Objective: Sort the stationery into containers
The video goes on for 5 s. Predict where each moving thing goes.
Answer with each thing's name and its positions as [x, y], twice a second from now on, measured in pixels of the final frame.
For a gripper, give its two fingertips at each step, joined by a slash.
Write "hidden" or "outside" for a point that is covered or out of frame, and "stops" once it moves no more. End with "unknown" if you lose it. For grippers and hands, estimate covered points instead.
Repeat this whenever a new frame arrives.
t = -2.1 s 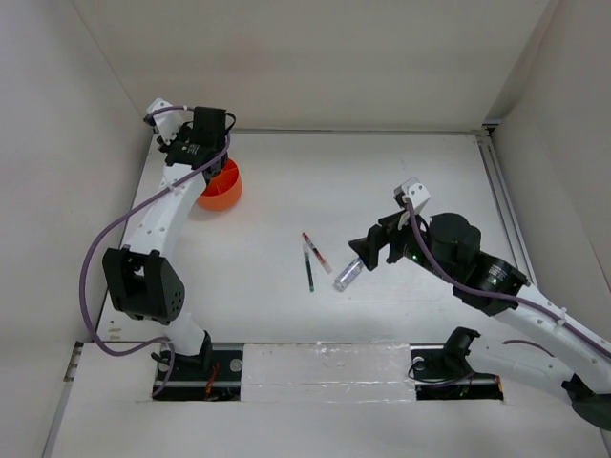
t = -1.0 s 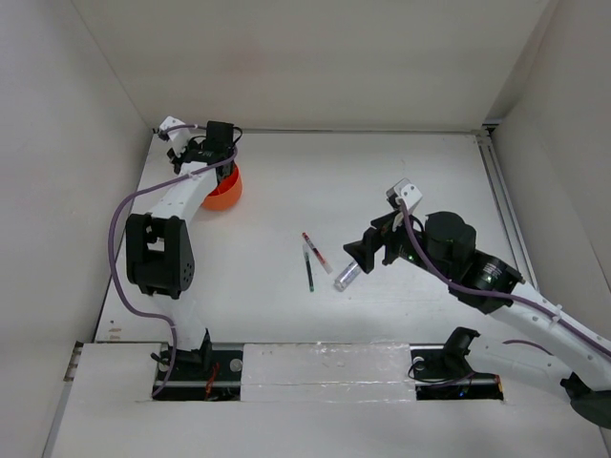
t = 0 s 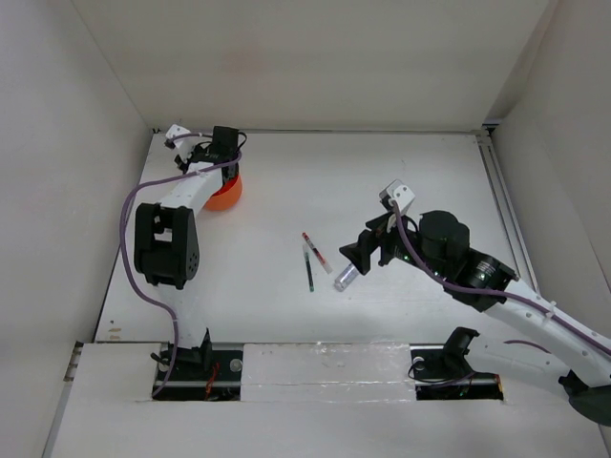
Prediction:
green pen: [308, 268] [308, 268] [308, 268] [308, 268] [308, 268] [308, 268] [308, 268] [301, 268] [282, 257] [255, 206] hidden
robot's left gripper: [185, 174]/[186, 172] [186, 185]/[195, 172] [198, 180]/[221, 151] [260, 223]/[292, 206] [280, 267]/[313, 259] [284, 268]/[315, 263] [289, 262]/[315, 258] [300, 257]/[302, 257] [277, 248]/[279, 247] [233, 185]/[235, 183] [202, 168]/[203, 166]
robot's right gripper: [340, 248]/[365, 224] [337, 251]/[361, 226] [336, 251]/[359, 226] [343, 246]/[369, 223] [356, 240]/[384, 218] [355, 240]/[384, 218] [356, 241]/[384, 219] [356, 241]/[384, 219] [353, 243]/[380, 220] [350, 244]/[376, 220] [349, 246]/[375, 222]

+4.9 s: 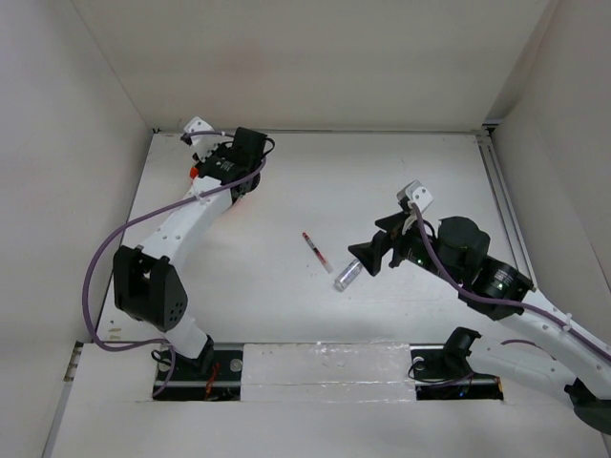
robot's left gripper: [209, 169]/[211, 167] [164, 161]/[165, 158] [170, 160]/[172, 158] [177, 165]/[178, 163] [180, 168]/[181, 166] [184, 173]/[185, 171] [184, 178]/[193, 163] [184, 182]/[202, 148] [301, 231]/[329, 213] [305, 243]/[331, 226] [302, 247]/[325, 234]
robot's right gripper: [349, 246]/[375, 222] [345, 247]/[370, 222] [344, 247]/[369, 223] [342, 248]/[367, 224] [341, 248]/[367, 224] [339, 250]/[364, 226] [337, 251]/[361, 226] [339, 248]/[364, 225] [367, 221]/[401, 203] [372, 225]/[406, 207] [368, 230]/[401, 212]

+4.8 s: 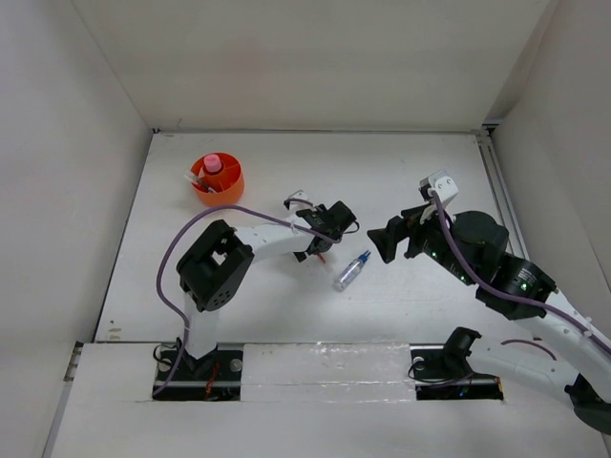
red pen: [317, 253] [317, 253] [317, 253] [317, 253] [294, 234] hidden hidden hidden hidden hidden hidden
robot's left gripper: [303, 250]/[326, 236] [299, 247]/[323, 235] [304, 245]/[318, 238] [312, 243]/[313, 243] [286, 224]/[288, 224] [216, 172]/[217, 171] [176, 157]/[177, 155] [169, 152]/[170, 150] [178, 163]/[179, 161] [186, 168]/[187, 167] [185, 182]/[194, 169]
robot's right gripper: [369, 230]/[402, 211] [368, 231]/[400, 212] [365, 234]/[397, 214] [366, 234]/[398, 215] [366, 234]/[397, 215] [362, 235]/[392, 214] [358, 239]/[387, 216] [354, 242]/[382, 219] stops

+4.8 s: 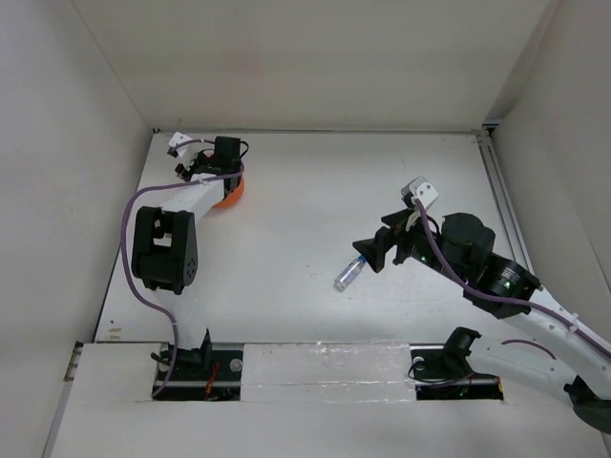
clear spray bottle with blue cap: [351, 271] [351, 271] [351, 271] [351, 271] [351, 271] [355, 274] [359, 277] [372, 246] [384, 224] [380, 231] [370, 232]
robot's left gripper: [185, 179]/[189, 173] [187, 172]/[207, 143] [203, 165]/[232, 138] [240, 198]/[274, 182] [251, 205]/[288, 192] [257, 205]/[294, 194] [258, 205]/[295, 195] [299, 215]/[330, 215] [356, 215]/[369, 230] [368, 224]/[369, 245] [363, 215]/[363, 244]
robot's right gripper: [354, 241]/[381, 218] [352, 242]/[380, 219] [356, 235]/[390, 226] [355, 244]/[388, 246] [346, 251]/[379, 257] [353, 260]/[378, 267] [360, 262]/[368, 264] [381, 209]/[389, 211] [378, 208]/[384, 203] [371, 215]/[376, 208] [361, 214]/[365, 207]

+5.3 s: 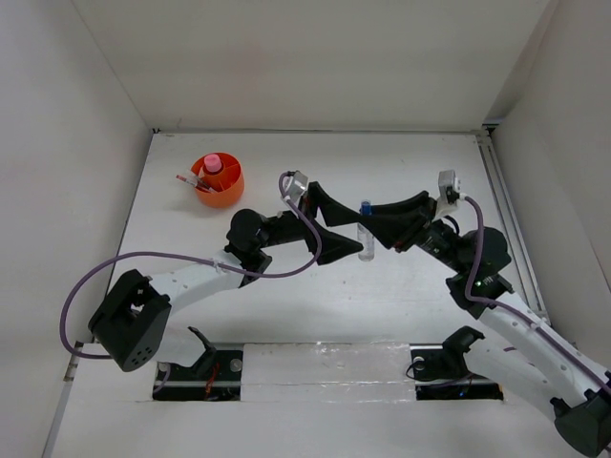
clear spray bottle with blue cap: [366, 232] [358, 233] [355, 229] [347, 213] [284, 168] [230, 148] [236, 150] [237, 156] [231, 156] stops
robot's left gripper: [362, 216]/[363, 245] [362, 216]/[363, 242] [363, 224]/[363, 231] [360, 215]/[363, 222] [279, 143]/[289, 142] [221, 137]/[230, 134] [231, 143]/[240, 142] [234, 151]/[243, 151] [228, 151]/[236, 150] stops
robot's right gripper: [359, 214]/[362, 207] [350, 216]/[352, 209] [345, 215]/[347, 208] [348, 226]/[357, 198] [398, 207]/[419, 187] [394, 221]/[416, 202] [392, 224]/[413, 204] [388, 226]/[410, 207] [382, 227]/[404, 209] stops

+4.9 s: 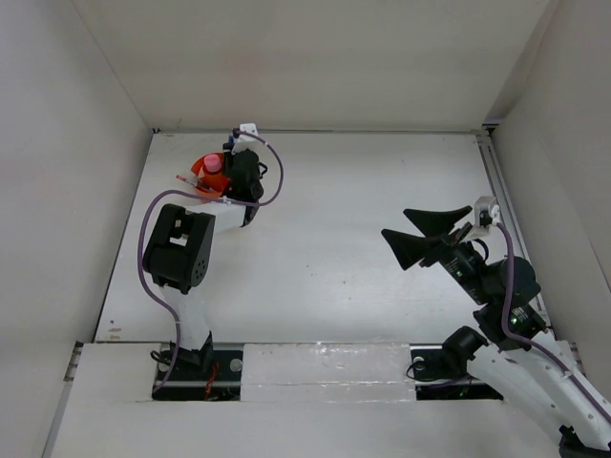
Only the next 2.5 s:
robot's left gripper: [225, 154]/[234, 153] [223, 155]/[240, 153] [218, 132]/[251, 127] [202, 105]/[242, 87] [163, 192]/[196, 163] [151, 226]/[183, 201]
robot's right gripper: [383, 228]/[404, 210] [383, 228]/[404, 210] [382, 228]/[403, 210] [407, 200]/[439, 186] [453, 201]/[494, 193] [477, 210]/[520, 204]

